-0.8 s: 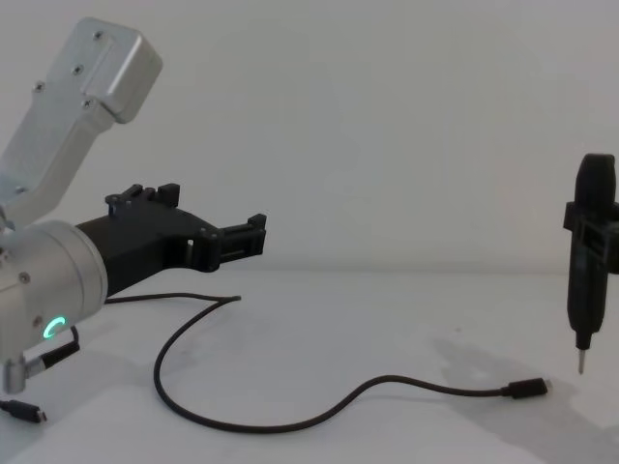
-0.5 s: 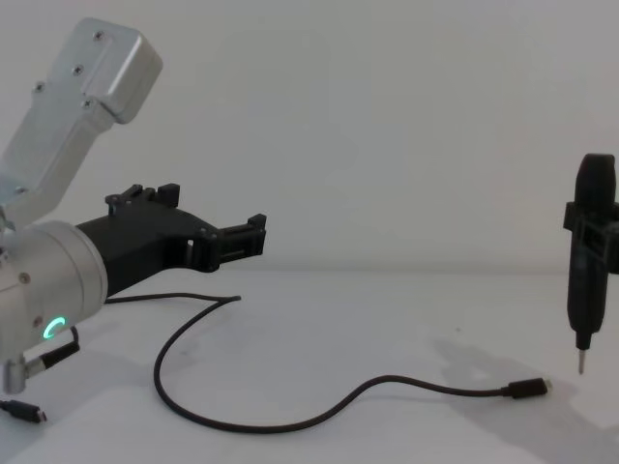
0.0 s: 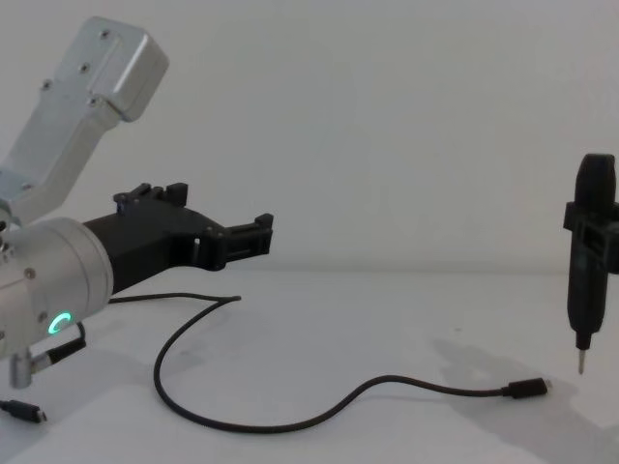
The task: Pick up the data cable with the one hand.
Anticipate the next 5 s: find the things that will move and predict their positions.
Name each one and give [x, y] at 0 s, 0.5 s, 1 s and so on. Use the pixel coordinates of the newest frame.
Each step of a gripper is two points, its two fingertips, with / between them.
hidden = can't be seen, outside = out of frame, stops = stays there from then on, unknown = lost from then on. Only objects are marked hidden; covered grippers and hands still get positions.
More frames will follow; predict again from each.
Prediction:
robot's left gripper: [184, 186]/[263, 219] [232, 190]/[304, 223] [287, 204]/[350, 237] [340, 229]/[392, 261] [384, 264]/[420, 303] [408, 308]/[424, 361] [411, 334]/[409, 400] [414, 343]/[415, 409] [416, 346]/[429, 404] [408, 365]/[426, 417] [408, 377]/[425, 415]

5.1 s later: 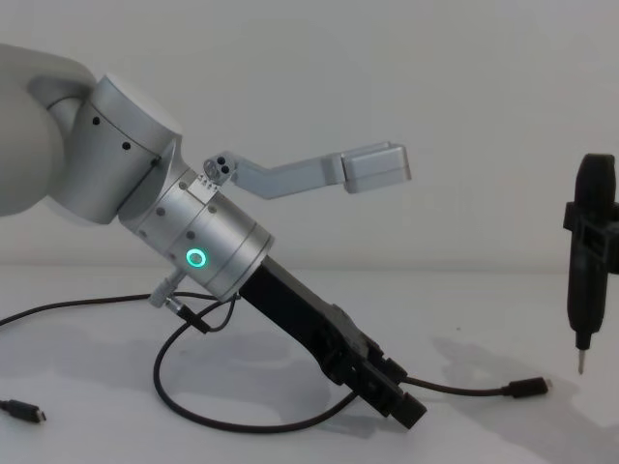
black data cable: [250, 375] [250, 375] [250, 374] [250, 374] [253, 371] [258, 350] [258, 341] [257, 336] stops
black test pen: [590, 253] [590, 253] [590, 253] [590, 253] [591, 229] [588, 171] [594, 180] [594, 189] [588, 201] [584, 209] [584, 211]
robot's left gripper: [409, 379]/[424, 413] [410, 385]/[421, 410] [409, 391]/[414, 401] [409, 392]/[410, 396] [414, 386]/[415, 390] [422, 351]/[423, 355] [419, 334]/[420, 338] [419, 330]/[420, 334] stops
robot's right gripper: [567, 231]/[591, 227] [567, 231]/[591, 227] [567, 231]/[592, 227] [567, 231]/[591, 227] [569, 206]/[594, 203] [568, 149]/[592, 147] [573, 159]/[597, 157] [572, 165]/[596, 163] [563, 180]/[587, 178] [562, 187]/[586, 185] [561, 188]/[586, 186]

